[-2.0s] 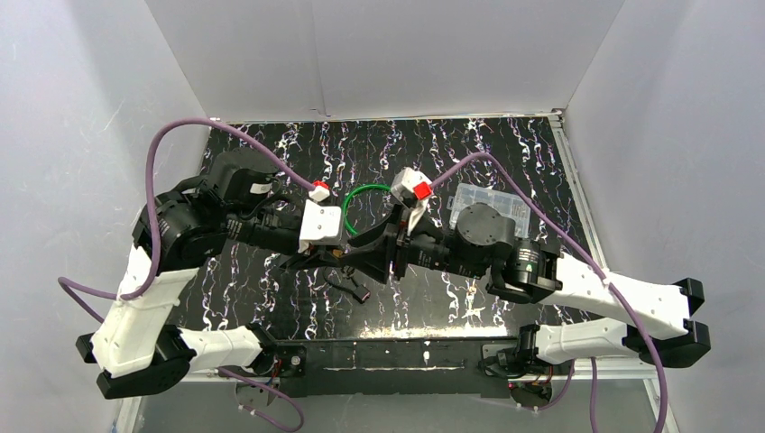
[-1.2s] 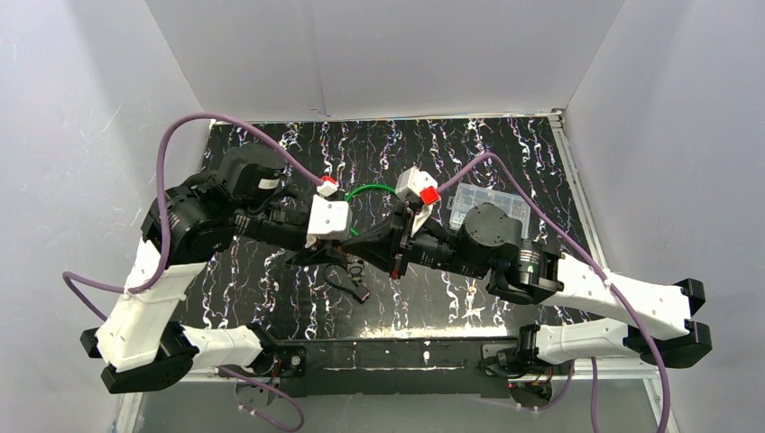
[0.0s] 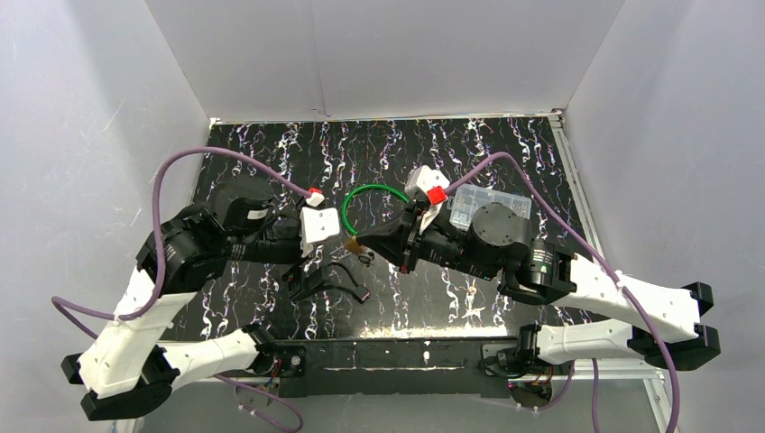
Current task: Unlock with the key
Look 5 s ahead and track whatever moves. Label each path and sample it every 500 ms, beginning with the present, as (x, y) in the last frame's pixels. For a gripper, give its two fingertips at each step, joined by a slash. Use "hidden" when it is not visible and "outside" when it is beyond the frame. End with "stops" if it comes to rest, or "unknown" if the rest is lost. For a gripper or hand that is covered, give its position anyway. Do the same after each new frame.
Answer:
brass padlock: (351, 245) (349, 241) (348, 239) (347, 242) (348, 250) (348, 251) (341, 270) (331, 256) (323, 249) (312, 240) (307, 243)
left gripper: (338, 240)/(329, 282) (347, 239)/(345, 250) (347, 237)/(345, 244) (346, 240)/(344, 246) (348, 247)/(346, 253) (349, 248)/(347, 255) (342, 266)/(336, 273) (329, 254)/(320, 264) (320, 247)/(310, 257) (310, 238)/(302, 246) (305, 241)/(294, 253)
right gripper: (357, 237)/(357, 242) (357, 232)/(357, 237) (364, 228)/(356, 246) (370, 222)/(357, 248) (365, 219)/(353, 252) (360, 230)/(349, 259) (416, 218)/(397, 241) (439, 224)/(414, 244) (438, 228)/(412, 248) (433, 231)/(406, 250) (424, 234)/(398, 257)

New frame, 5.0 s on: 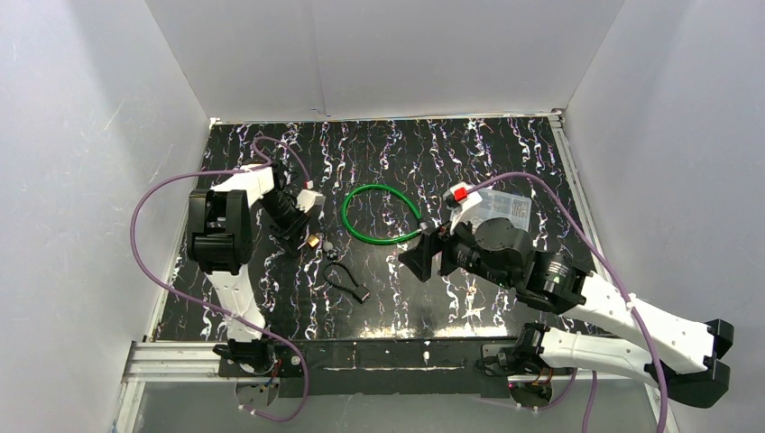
small silver keys: (471, 289) (471, 289) hidden hidden (469, 294) (449, 286) (429, 278) (402, 269) (369, 257) (352, 250) (353, 250)
left gripper: (305, 242)/(294, 254) (308, 226)/(291, 248) (293, 214)/(274, 245) (297, 226)/(277, 256) (300, 237)/(280, 267) (305, 241)/(290, 271) (309, 246)/(299, 276) (323, 247)/(318, 279) (343, 245)/(344, 282) (354, 250)/(356, 277) (356, 257)/(355, 267)
right gripper: (423, 234)/(398, 257) (420, 237)/(399, 267) (435, 251)/(433, 290) (445, 272)/(451, 293) (455, 292)/(469, 296) (441, 281)/(450, 286) (428, 270)/(430, 275) (403, 260)/(403, 265) (370, 251)/(371, 256) (351, 245)/(352, 249) (351, 243)/(352, 246)

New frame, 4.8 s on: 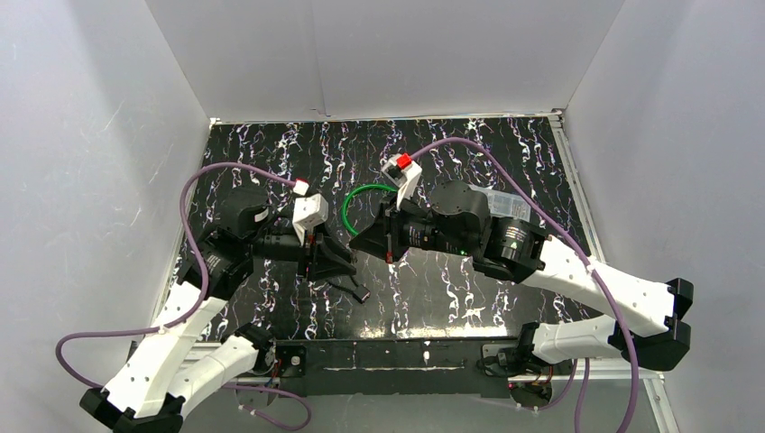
small silver keys: (351, 249) (356, 251) (357, 253) (355, 256) (351, 261) (347, 265) stops
left gripper: (355, 257)/(355, 270) (356, 257)/(355, 263) (353, 256)/(352, 261) (349, 259)/(348, 263) (346, 262)/(345, 266) (343, 265)/(341, 268) (342, 266)/(341, 269) (342, 266)/(341, 269) (342, 266)/(341, 269) (340, 254)/(337, 283) (343, 254)/(340, 283)
right gripper: (349, 243)/(350, 246) (354, 243)/(355, 246) (357, 244)/(358, 248) (358, 247)/(359, 252) (371, 244)/(363, 257) (380, 230)/(367, 252) (361, 240)/(350, 265) (344, 256)/(343, 268) (343, 262)/(344, 268) stops

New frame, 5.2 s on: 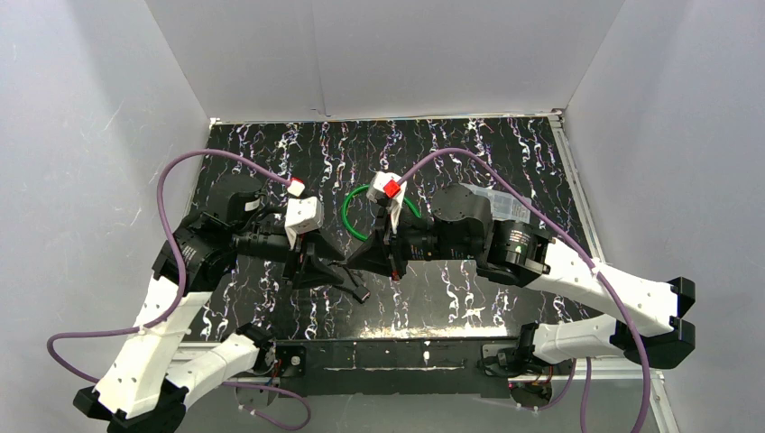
green cable lock: (384, 214) (384, 214) (384, 214) (384, 214) (384, 214) (385, 218) (389, 230) stops
small silver keys: (345, 266) (344, 267) (368, 266) (441, 260) (469, 260) (478, 258) (480, 255) (480, 255) stops
left gripper: (345, 255)/(342, 281) (345, 260)/(343, 281) (353, 244)/(349, 283) (375, 227)/(369, 256) (417, 221)/(397, 244) (421, 234)/(402, 252) (423, 249)/(409, 265) (426, 242)/(403, 262) (419, 233)/(395, 239) (421, 245)/(402, 246) (421, 239)/(405, 240)
right gripper: (345, 262)/(347, 266) (344, 264)/(345, 267) (368, 262)/(369, 266) (441, 255)/(442, 260) (469, 252)/(470, 257) (478, 247)/(479, 252) (479, 243)/(480, 248) (479, 242)/(480, 247) (482, 242)/(484, 247) stops

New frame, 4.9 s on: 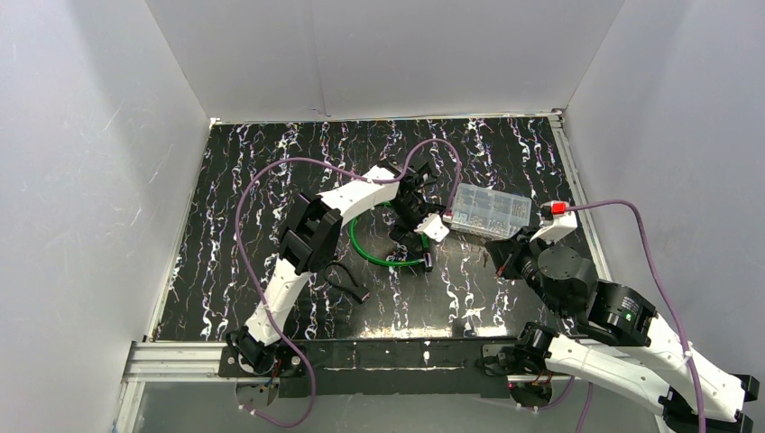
green cable lock: (390, 234) (391, 229) (392, 223) (391, 218) (350, 223) (332, 227) (329, 231) (326, 235) (323, 239) stops
small silver keys: (485, 255) (488, 247) (490, 240) (491, 232) (464, 218) (443, 214) (427, 217) (410, 219) (394, 221) (384, 223) (382, 224)
left gripper: (421, 244)/(404, 244) (421, 227)/(407, 230) (421, 211)/(411, 215) (417, 195)/(410, 202) (363, 191)/(362, 199) (340, 192)/(341, 199) (336, 194)/(337, 202) (332, 197)/(333, 204) (328, 200)/(329, 207) stops
right gripper: (485, 243)/(486, 248) (487, 236)/(489, 241) (489, 229)/(491, 234) (490, 222)/(491, 226) (463, 209)/(465, 213) (443, 205)/(445, 210) (427, 208)/(429, 213) (412, 211)/(413, 216) (396, 214)/(397, 219) (384, 215)/(385, 220) (379, 215)/(380, 220)

